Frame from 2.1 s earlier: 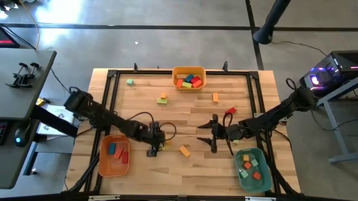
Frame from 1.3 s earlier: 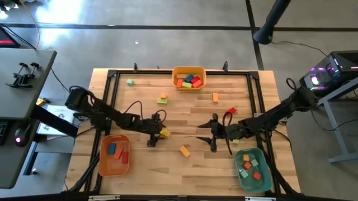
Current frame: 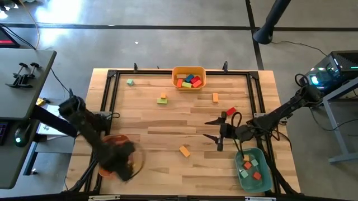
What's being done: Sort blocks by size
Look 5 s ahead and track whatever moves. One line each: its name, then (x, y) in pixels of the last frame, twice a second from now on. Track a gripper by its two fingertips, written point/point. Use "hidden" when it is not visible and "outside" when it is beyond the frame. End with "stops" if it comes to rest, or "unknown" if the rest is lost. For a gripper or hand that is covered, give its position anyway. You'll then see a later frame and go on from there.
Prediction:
medium orange block: (185, 151) (185, 151) (185, 151) (185, 151) (185, 151) (185, 151) (187, 146) (189, 119) (184, 75) stops
robot's left gripper: (122, 151)/(124, 154) (113, 166)/(118, 170) (132, 135)/(138, 143) (157, 137)/(161, 146) (182, 135)/(180, 144) (187, 147)/(182, 156) (189, 144)/(185, 152) (185, 115)/(185, 119) (179, 74)/(180, 77) (182, 73)/(185, 80) (172, 87)/(176, 94)
robot's right gripper: (203, 134)/(205, 124) (203, 136)/(204, 126) (203, 137)/(204, 127) (203, 137)/(204, 127) (203, 137)/(204, 127) (203, 136)/(204, 126) (203, 136)/(204, 126) (206, 136)/(207, 126) (204, 121)/(207, 112) (203, 114)/(207, 105) (204, 123)/(207, 115)

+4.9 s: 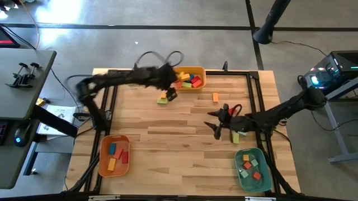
robot's left gripper: (171, 83)/(175, 90) (171, 98)/(174, 105) (165, 97)/(169, 103) (159, 90)/(165, 94) (159, 89)/(166, 94) (161, 95)/(166, 99) (161, 97)/(163, 99) (169, 106)/(170, 109) (183, 129)/(183, 131) (186, 130)/(185, 132) (186, 128)/(185, 132)
robot's right gripper: (204, 122)/(207, 113) (215, 112)/(221, 106) (201, 117)/(203, 110) (201, 125)/(203, 117) (202, 125)/(204, 117) (203, 127)/(205, 119) (203, 127)/(205, 118) (203, 132)/(203, 123) (195, 134)/(193, 126) (188, 135)/(185, 129) (187, 131)/(186, 127)

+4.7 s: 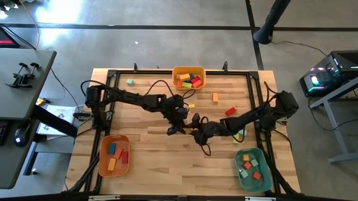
robot's left gripper: (186, 130)/(185, 132) (186, 121)/(185, 127) (187, 123)/(187, 129) (195, 131)/(193, 138) (194, 131)/(193, 138) (195, 129)/(193, 136) (194, 129)/(193, 136) (188, 117)/(188, 125) (177, 128)/(176, 135) (172, 137)/(167, 144) (168, 132)/(163, 140)
robot's right gripper: (187, 132)/(185, 127) (195, 130)/(194, 126) (228, 164)/(229, 159) (244, 169)/(247, 165) (244, 166)/(249, 159) (236, 135)/(242, 129) (224, 111)/(230, 109) (207, 116)/(210, 114) (201, 117)/(203, 114) stops

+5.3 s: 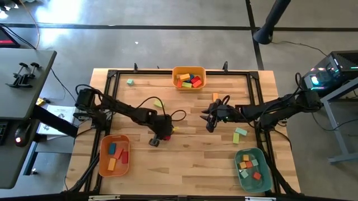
long red block: (166, 137) hidden hidden hidden (122, 144) stops
small mint green cube: (130, 82) (130, 82) hidden hidden hidden (131, 82) (131, 82) hidden hidden (175, 104) (181, 107)
robot's left gripper: (167, 136)/(166, 139) (150, 136)/(151, 139) (116, 148)/(118, 149) (129, 124)/(138, 128) (129, 85)/(137, 88) (129, 83)/(137, 84) (129, 79)/(137, 82) (133, 86)/(138, 88) (147, 97)/(149, 99) (162, 98)/(164, 100) (185, 107)/(184, 110)
robot's right gripper: (200, 116)/(202, 113) (199, 116)/(200, 112) (197, 116)/(198, 112) (197, 118)/(198, 114) (197, 118)/(198, 114) (197, 118)/(198, 114) (197, 118)/(198, 114) (197, 118)/(198, 114) (198, 126)/(198, 121) (195, 114)/(196, 109) (197, 113)/(198, 102)

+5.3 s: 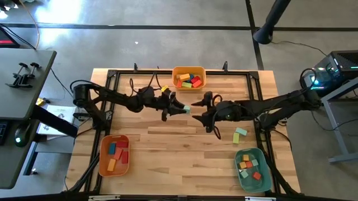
small mint green cube: (187, 109) (187, 109) (201, 123) (223, 143) hidden (253, 170) stops
long mint green block: (241, 131) (241, 131) (241, 131) hidden (241, 131) hidden (241, 131) (233, 130) (216, 129) (198, 128) (185, 127)
lime green block: (236, 138) (236, 138) (236, 138) hidden (236, 138) (236, 138) (236, 138) (229, 136) (222, 137) (214, 138) (208, 138)
robot's left gripper: (187, 108)/(186, 110) (187, 107)/(186, 109) (188, 105)/(186, 111) (189, 108)/(187, 115) (189, 111)/(187, 118) (189, 110)/(187, 118) (189, 110)/(188, 117) (189, 107)/(189, 115) (188, 111)/(188, 119) (182, 123)/(180, 131) (186, 121)/(185, 131)
robot's right gripper: (193, 116)/(192, 105) (186, 115)/(185, 105) (194, 118)/(194, 112) (236, 168)/(238, 164) (252, 176)/(258, 172) (237, 147)/(244, 141) (236, 130)/(243, 126) (230, 131)/(235, 128) (204, 118)/(207, 114) (197, 119)/(200, 114) (197, 120)/(199, 114)

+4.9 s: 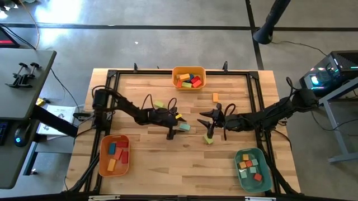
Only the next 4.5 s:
long mint green block: (185, 127) (183, 128) (172, 132) (143, 146) hidden hidden (119, 166) stops
robot's left gripper: (186, 122)/(185, 131) (187, 125)/(186, 131) (178, 127)/(178, 131) (137, 148)/(138, 151) (115, 159)/(118, 162) (116, 149)/(122, 155) (143, 118)/(150, 123) (157, 95)/(161, 101) (160, 101)/(159, 108) (159, 106)/(158, 111)
robot's right gripper: (197, 120)/(199, 114) (197, 120)/(199, 114) (197, 120)/(199, 114) (195, 114)/(196, 108) (194, 113)/(195, 108) (194, 115)/(195, 109) (195, 118)/(196, 111) (195, 120)/(196, 114) (196, 127)/(197, 121) (197, 129)/(197, 123)

